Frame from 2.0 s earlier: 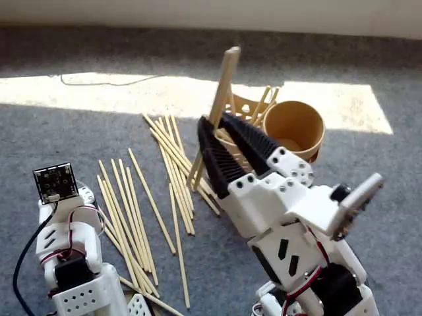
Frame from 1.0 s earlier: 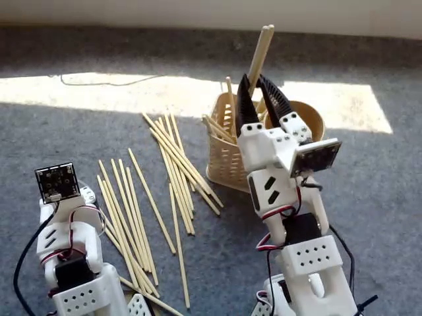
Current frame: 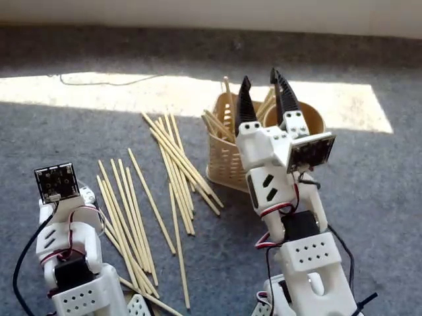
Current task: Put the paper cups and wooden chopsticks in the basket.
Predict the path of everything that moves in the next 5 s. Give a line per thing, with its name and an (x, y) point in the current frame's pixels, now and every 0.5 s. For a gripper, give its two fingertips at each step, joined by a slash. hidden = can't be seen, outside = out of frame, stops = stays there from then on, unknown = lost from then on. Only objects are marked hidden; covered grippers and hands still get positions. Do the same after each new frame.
left gripper: (85, 222)/(93, 220) (85, 222)/(93, 220) (83, 223)/(91, 221) (76, 222)/(84, 219) (73, 222)/(81, 218) (73, 222)/(80, 218) (73, 222)/(80, 218) (73, 222)/(80, 218) (71, 222)/(78, 218) (62, 224)/(69, 219) (61, 224)/(67, 219)
right gripper: (247, 76)/(274, 68) (218, 118)/(245, 106) (171, 226)/(196, 211) (168, 275)/(185, 257) (166, 295)/(179, 276) (167, 299)/(178, 280) (168, 300)/(178, 282) stops

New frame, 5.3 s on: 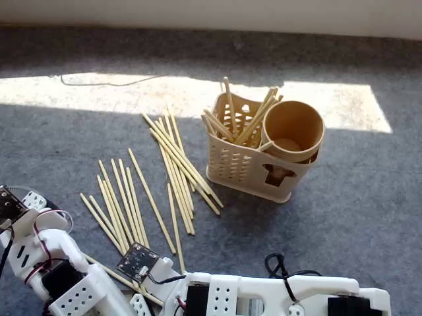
wooden chopstick: (179, 246) (180, 236) (180, 231) (180, 226) (174, 226) (157, 208) (159, 163) (191, 123) (230, 89) (260, 61) (263, 49)
right gripper: (170, 301)/(181, 283) (178, 278)/(192, 262) (179, 268)/(194, 253) (180, 258)/(196, 244) (180, 253)/(190, 246) (173, 241)/(180, 236) (170, 212)/(177, 208) (184, 179)/(192, 176) (203, 146)/(212, 145) (228, 113)/(235, 113) (236, 98)/(244, 97)

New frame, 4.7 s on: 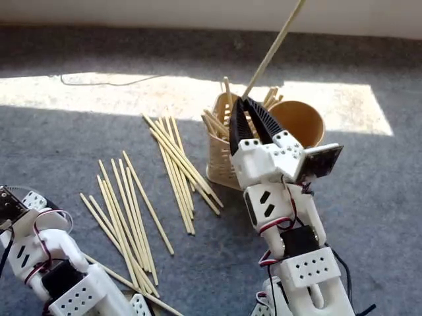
wooden chopstick: (274, 49) (254, 49) (247, 126) (248, 149) stops
right gripper: (239, 98)/(247, 97) (234, 98)/(242, 96) (231, 100)/(249, 93) (234, 107)/(254, 99) (212, 150)/(232, 138) (185, 191)/(203, 179) (177, 207)/(196, 195) (175, 215)/(194, 201) (174, 216)/(193, 203) (173, 215)/(190, 203) (173, 215)/(188, 205)

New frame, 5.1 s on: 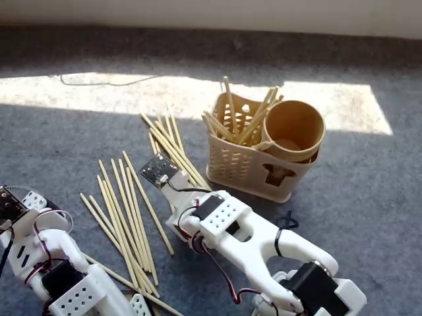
wooden chopstick: (252, 122) (252, 122) (252, 122) (252, 122) (252, 122) (252, 122) (252, 122) (252, 122) (252, 122) (252, 121) (250, 132)
wooden chopstick: (171, 181) (170, 182) (164, 187) (167, 175) (173, 144) (180, 113) (211, 76) (250, 50) (258, 50) (260, 46) (250, 123)
wooden chopstick: (165, 183) (165, 184) (159, 188) (155, 190) stops
right gripper: (173, 215)/(188, 205) (175, 217)/(185, 211) (176, 218)/(183, 212) (182, 207)/(189, 203) (188, 192)/(195, 187) (193, 173)/(200, 169) (210, 138)/(217, 136) (229, 109)/(237, 109) (234, 105)/(242, 105) (239, 98)/(247, 97) (239, 97)/(254, 92)

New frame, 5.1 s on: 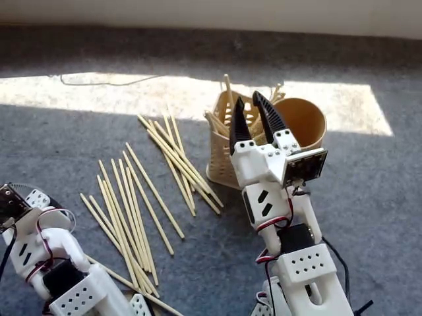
wooden chopstick: (249, 135) (244, 144) stops
right gripper: (239, 97)/(255, 92) (243, 115)/(260, 107) (223, 151)/(237, 143) (194, 170)/(208, 160) (168, 187)/(183, 177) (158, 200)/(172, 190) (158, 202)/(171, 192) (158, 204)/(169, 195) (158, 204)/(168, 196) (160, 201)/(169, 194) (163, 198)/(171, 192)

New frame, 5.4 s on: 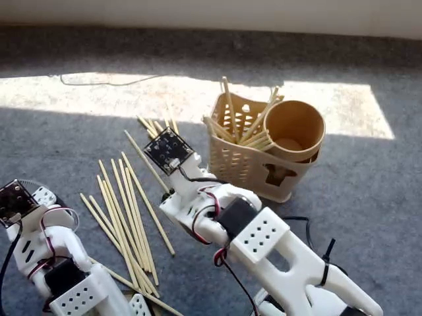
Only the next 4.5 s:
wooden chopstick: (160, 180) (171, 162) (188, 144) (231, 124) (273, 104) (266, 115) (247, 134) (243, 138) (244, 140) (245, 142)
right gripper: (165, 195)/(171, 190) (173, 174)/(180, 169) (186, 153)/(194, 150) (218, 131)/(229, 131) (250, 110)/(264, 112) (255, 98)/(272, 98) (252, 89)/(274, 84) (251, 88)/(274, 81) (247, 97)/(270, 89) (241, 113)/(264, 103)

